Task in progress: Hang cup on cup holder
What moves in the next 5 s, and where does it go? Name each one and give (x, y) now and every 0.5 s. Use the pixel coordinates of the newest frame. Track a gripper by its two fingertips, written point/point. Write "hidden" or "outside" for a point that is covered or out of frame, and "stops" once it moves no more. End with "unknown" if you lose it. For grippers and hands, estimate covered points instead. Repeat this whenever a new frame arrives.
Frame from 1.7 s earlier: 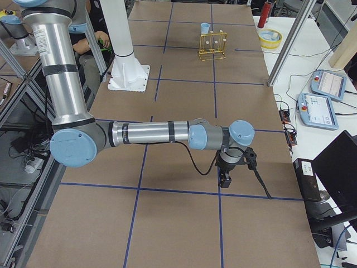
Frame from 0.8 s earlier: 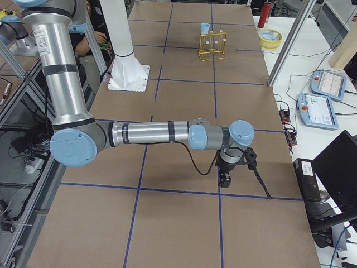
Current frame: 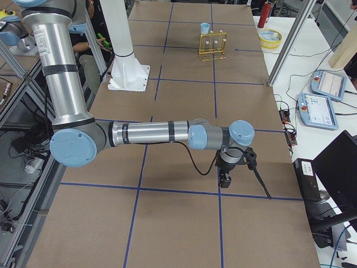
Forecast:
robot's left gripper: outside outside outside outside (212, 6)/(212, 10) (204, 13)/(205, 18) (199, 16)/(202, 21) (198, 19)/(200, 25) (198, 24)/(200, 30) (199, 27)/(201, 33) (199, 27)/(201, 34)

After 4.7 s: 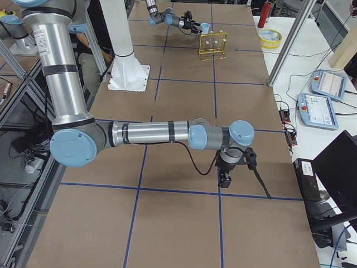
light blue cup: (205, 28) (205, 28) (205, 28) (205, 28) (205, 28) (205, 28) (206, 28) (206, 24) (207, 17) (207, 11) (207, 8)
robot's left gripper: (199, 27)/(201, 34) (201, 27)/(203, 33) (203, 28)/(206, 33) (204, 30)/(206, 35) (204, 30)/(206, 36) (204, 31)/(206, 36) (204, 32)/(206, 36) (206, 31)/(207, 34) (207, 21)/(208, 25) (207, 13)/(207, 19) (208, 10)/(207, 18)

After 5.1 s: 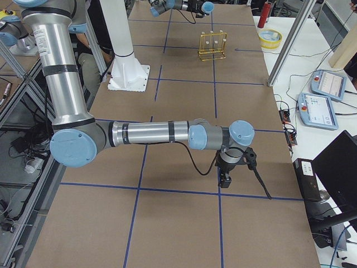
light blue cup: (208, 7) (208, 5) (208, 2) (207, 3) (205, 8) (203, 16) (203, 20) (204, 25) (204, 29) (203, 32) (202, 36)
robot's left gripper: (209, 8)/(208, 16) outside/(210, 8) outside outside (207, 6)/(205, 8) (205, 14)/(204, 15) (205, 19)/(204, 20) (205, 24)/(204, 24) (206, 28)/(204, 28) stops

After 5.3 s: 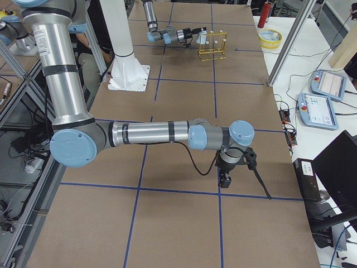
robot's left gripper: (205, 30)/(204, 31) (205, 30)/(204, 30) (204, 24)/(203, 25) (202, 13)/(201, 17) (200, 2)/(200, 11) (201, 6)/(200, 18) (199, 17)/(195, 27) (196, 25)/(191, 30) (198, 23)/(191, 26) (196, 16)/(191, 17) (197, 13)/(194, 14)

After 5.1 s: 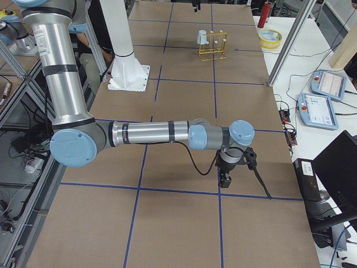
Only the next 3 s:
robot's left gripper: (198, 12)/(195, 14) outside/(207, 4) outside outside outside stops

